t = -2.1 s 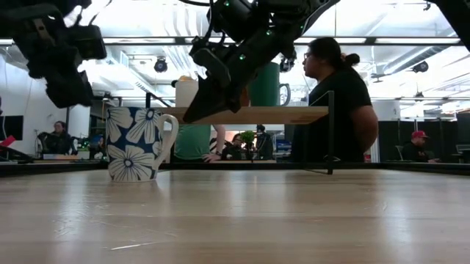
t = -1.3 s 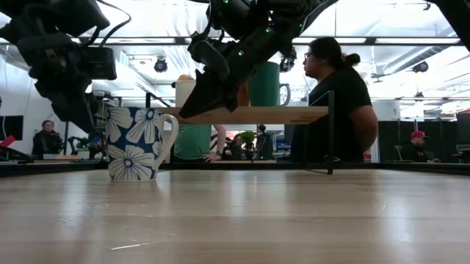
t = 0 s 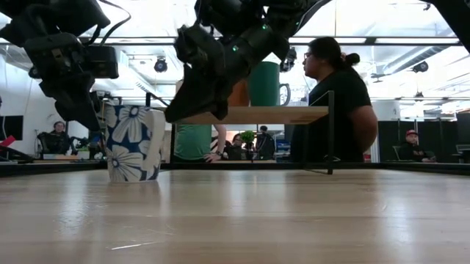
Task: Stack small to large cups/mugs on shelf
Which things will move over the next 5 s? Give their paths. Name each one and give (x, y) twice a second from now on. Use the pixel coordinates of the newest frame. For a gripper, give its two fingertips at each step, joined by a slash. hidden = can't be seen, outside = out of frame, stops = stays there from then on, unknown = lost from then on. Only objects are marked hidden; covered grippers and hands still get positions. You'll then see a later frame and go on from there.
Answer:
blue and white floral mug: (134, 142) (134, 142) (134, 142) (132, 142) (134, 142) (134, 142) (134, 142) (134, 142) (134, 142) (138, 143) (145, 143)
robot's left gripper: (100, 125)/(99, 122) (104, 123)/(104, 121) (106, 122)/(105, 119) (106, 122)/(105, 119) (106, 121)/(105, 119) (108, 120)/(107, 118) (106, 121)/(105, 118) (96, 112)/(95, 109) (70, 107)/(68, 103) (97, 114)/(96, 108) (101, 123)/(103, 118)
robot's right gripper: (166, 118)/(166, 118) (155, 105)/(155, 105) (160, 134)/(160, 134) (150, 123)/(150, 123) (129, 102)/(129, 102) (103, 89)/(103, 89) (122, 81)/(122, 81) (162, 98)/(162, 98) (185, 59)/(186, 59) outside outside

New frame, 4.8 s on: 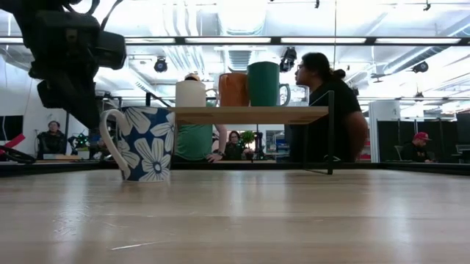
robot's left gripper: (98, 123)/(98, 117) (101, 125)/(104, 120) (108, 107)/(112, 101) (114, 70)/(117, 58) (118, 94)/(124, 85) (127, 101)/(134, 96) (118, 105)/(125, 101) (121, 110)/(128, 106) (117, 117)/(124, 113) (112, 123)/(118, 121) (110, 123)/(113, 121)

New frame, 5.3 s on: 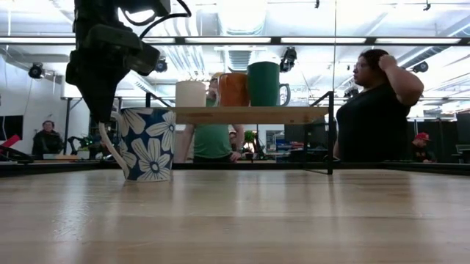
blue and white floral mug: (144, 143) (146, 143) (148, 144) (149, 143) (154, 141) (161, 133) (170, 113) (174, 81) (173, 75) (178, 77) (184, 79)
robot's left gripper: (108, 124)/(109, 123) (111, 124)/(112, 123) (115, 123)/(116, 122) (116, 121)/(118, 120) (123, 118)/(125, 116) (131, 110)/(133, 109) (144, 91)/(146, 89) (145, 53)/(147, 51) (148, 48)/(150, 46) (155, 53)/(157, 52) (163, 56)/(165, 55)

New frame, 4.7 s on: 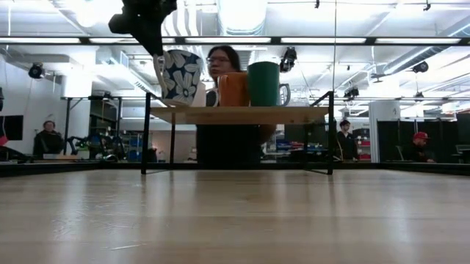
blue and white floral mug: (180, 78) (186, 80) (193, 81) (195, 83) (197, 84) stops
robot's left gripper: (159, 54)/(161, 53) (166, 57)/(168, 56) (174, 58)/(176, 57) (177, 62)/(179, 61) (179, 62)/(181, 61) (182, 63)/(184, 62) stops

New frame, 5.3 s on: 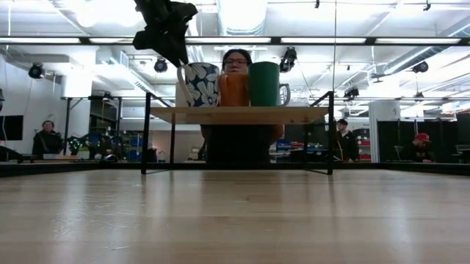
robot's left gripper: (182, 64)/(187, 61) (182, 58)/(190, 54) (152, 7)/outside outside (115, 1)/(114, 1) (113, 20)/(113, 20) (109, 35)/(109, 35) (101, 56)/(101, 56) (73, 65)/(73, 65) (70, 70)/(70, 70) (74, 34)/(74, 34)
robot's right gripper: outside outside outside outside (329, 17)/(329, 17) (360, 37)/(360, 37) (362, 64)/(362, 64) (358, 79)/(358, 79) (356, 90)/(356, 90) (357, 69)/(357, 69) (365, 58)/(365, 58)

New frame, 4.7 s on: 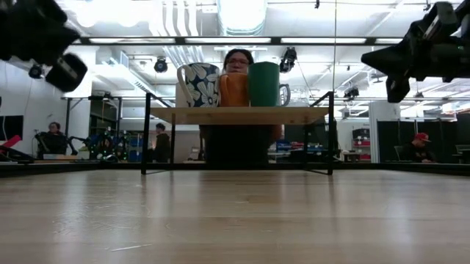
robot's left gripper: (72, 40)/(72, 40) (76, 41)/(76, 41) (74, 51)/(74, 51) (76, 61)/(76, 61) (76, 39)/(76, 39) (75, 52)/(75, 52) (79, 59)/(79, 59) (79, 61)/(79, 61) (79, 66)/(79, 66) (78, 72)/(78, 72) (78, 72)/(78, 72)
robot's right gripper: (362, 60)/(362, 60) (368, 65)/(368, 65) (367, 85)/(367, 86) (365, 103)/(365, 103) (366, 74)/(366, 74) (376, 85)/(376, 85) (375, 101)/(375, 101) stops

